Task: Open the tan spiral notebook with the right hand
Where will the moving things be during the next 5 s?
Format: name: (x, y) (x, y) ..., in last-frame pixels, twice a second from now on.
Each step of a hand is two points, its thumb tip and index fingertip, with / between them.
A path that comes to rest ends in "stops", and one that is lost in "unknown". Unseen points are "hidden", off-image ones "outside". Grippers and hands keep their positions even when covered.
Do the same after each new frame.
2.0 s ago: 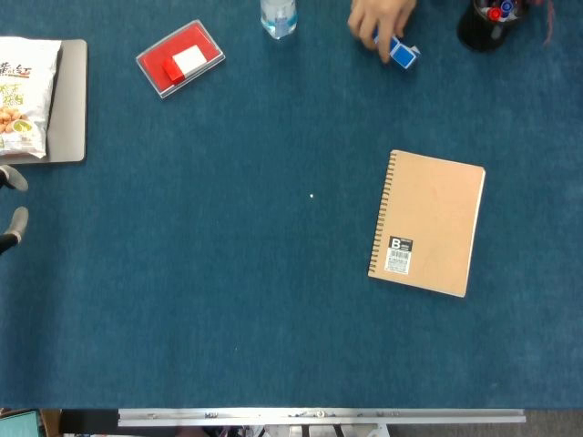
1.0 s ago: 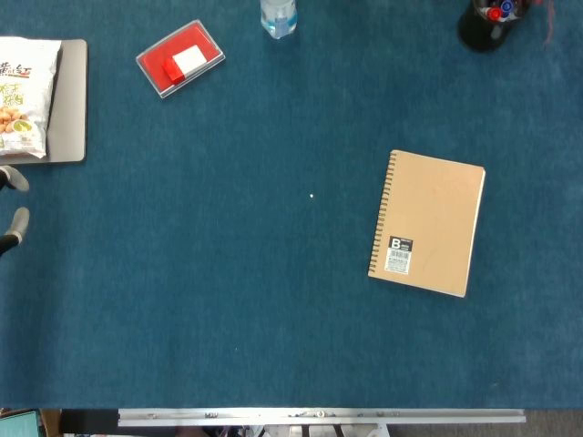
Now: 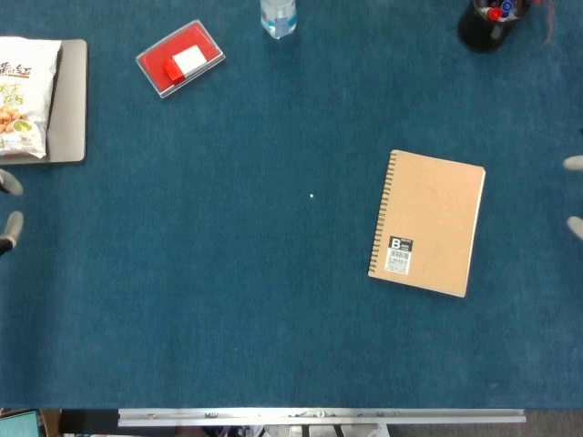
tan spiral notebook: (427, 223) (427, 223) (427, 223) (427, 223) (427, 223) (427, 223) (424, 221) (414, 216) (410, 212) stops
right robot hand: (570, 220)/(566, 164) (527, 226)/(510, 176) (510, 238)/(486, 172) (500, 249)/(470, 185) (490, 252)/(457, 191) (475, 253)/(442, 194) (466, 250)/(434, 192) (457, 244)/(426, 184) (453, 236)/(425, 174) (450, 227)/(424, 175) (448, 233)/(418, 179)

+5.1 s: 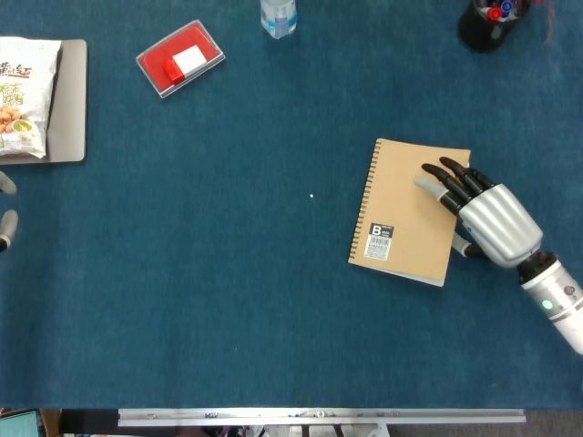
tan spiral notebook: (410, 211) (410, 212) (412, 213) (416, 215) (431, 219) (445, 225) (438, 227) (434, 229) (423, 229) (406, 232) (402, 233)
right robot hand: (447, 234)/(416, 180) (447, 239)/(419, 194) (448, 238)/(439, 225) (453, 236)/(443, 224) (467, 236)/(457, 225) (482, 237)/(471, 226) (454, 239)/(444, 231) (414, 235)/(404, 232) (382, 235)/(368, 220) (367, 244)/(337, 177) (351, 239)/(326, 171)

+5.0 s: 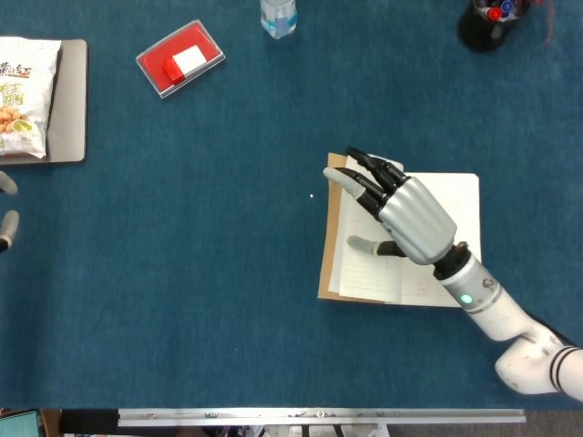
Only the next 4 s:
tan spiral notebook: (402, 233) (393, 234) stops
right robot hand: (351, 239)/(326, 171) (339, 244)/(311, 176) (338, 238)/(310, 168) (342, 224)/(319, 150) (362, 213)/(345, 137) (407, 205)/(391, 130) (477, 213)/(450, 141) (551, 219)/(530, 157) outside

